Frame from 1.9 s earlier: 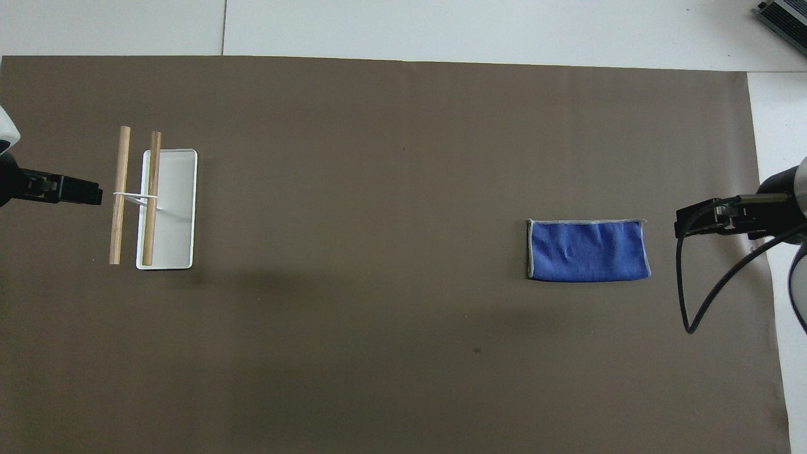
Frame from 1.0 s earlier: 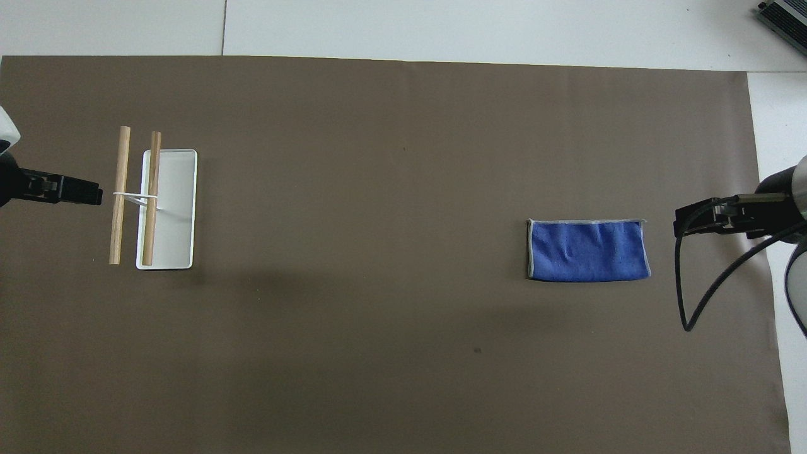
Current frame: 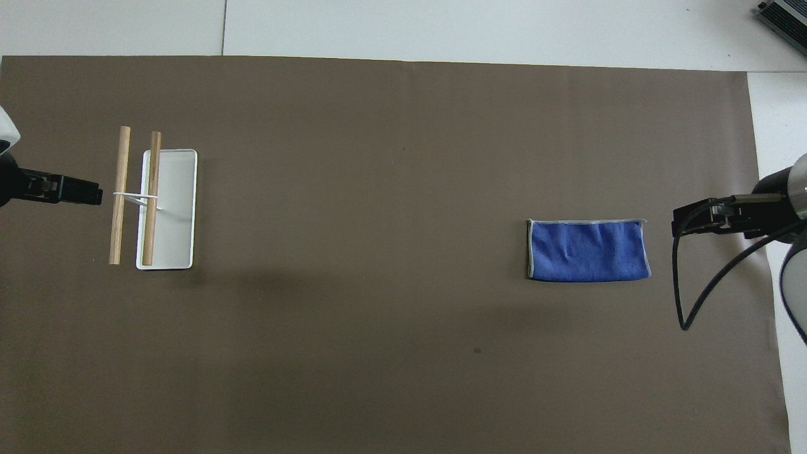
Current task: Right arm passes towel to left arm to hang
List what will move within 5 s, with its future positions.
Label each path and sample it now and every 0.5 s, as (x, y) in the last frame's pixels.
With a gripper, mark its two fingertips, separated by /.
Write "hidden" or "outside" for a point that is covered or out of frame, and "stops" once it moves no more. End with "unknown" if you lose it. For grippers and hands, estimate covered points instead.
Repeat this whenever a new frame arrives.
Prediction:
blue towel: (588, 250) (588, 250) (588, 250) (588, 250) (588, 250) (588, 250) (588, 250) (588, 250) (588, 250) (587, 246) (579, 229)
robot's right gripper: (745, 230)/(677, 229) (744, 231)/(676, 230) (742, 233)/(675, 231) (718, 210)/(655, 208) (659, 193)/(609, 195) (638, 212)/(592, 215) (625, 236)/(582, 239) (622, 247)/(579, 250) (620, 249)/(581, 252) (602, 247)/(595, 247) (606, 225)/(602, 225)

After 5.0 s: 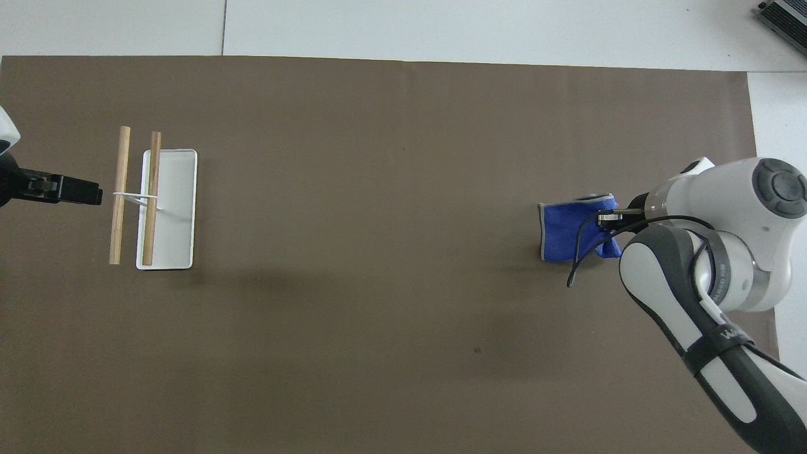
blue towel: (580, 230) (544, 207) (493, 185) (437, 160) (411, 152) (399, 155) (397, 156) (399, 158) (374, 166) (257, 175) (204, 164)
robot's left gripper: (96, 196)/(31, 189) (96, 196)/(31, 189) (138, 197)/(75, 193) (271, 161)/(235, 205) (355, 143)/(348, 200) (359, 126)/(357, 180) (361, 125)/(354, 166) (359, 144)/(359, 145) (347, 155)/(346, 156) (233, 138)/(233, 139) (161, 134)/(161, 135)
robot's right gripper: (606, 226)/(602, 226) (578, 207)/(575, 206) (518, 192)/(516, 190) (461, 168)/(460, 165) (433, 164)/(433, 160) (414, 171)/(413, 167) (414, 171)/(414, 167) (414, 171)/(414, 167) (422, 178)/(418, 158) (510, 181)/(474, 161) (582, 180)/(536, 176)

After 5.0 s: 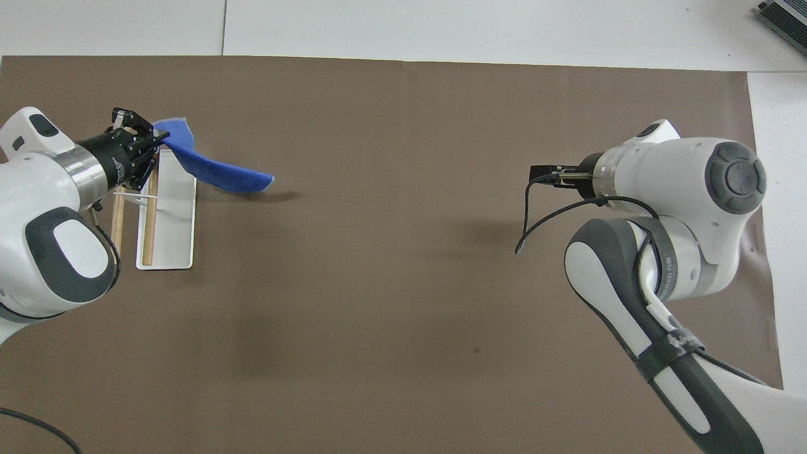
blue towel: (206, 164) (179, 165) (146, 189) (120, 181) (117, 174) (129, 171) (135, 172) (138, 173) (146, 178) stops
robot's left gripper: (162, 133)/(162, 134) (130, 143)/(130, 144) (83, 179)/(83, 181) (39, 172)/(38, 173) (39, 149)/(39, 150) (61, 142)/(61, 144) (75, 138)/(75, 139) (68, 126)/(68, 149) (60, 113)/(59, 166) (77, 125)/(53, 174) (40, 166)/outside
robot's right gripper: (580, 180)/(534, 175) (626, 183)/(571, 176) (711, 207)/(646, 193) (775, 219)/(706, 212) (775, 220)/(706, 211) (761, 216)/(694, 208) (763, 222)/(694, 215) (756, 219)/(687, 215) stops

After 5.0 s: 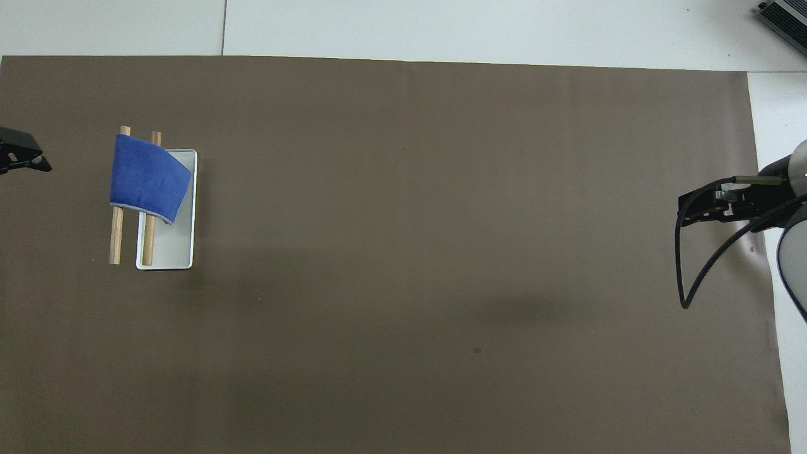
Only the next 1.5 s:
robot's left gripper: (42, 164)/outside (43, 193)/outside (55, 197)/outside (60, 207)/outside

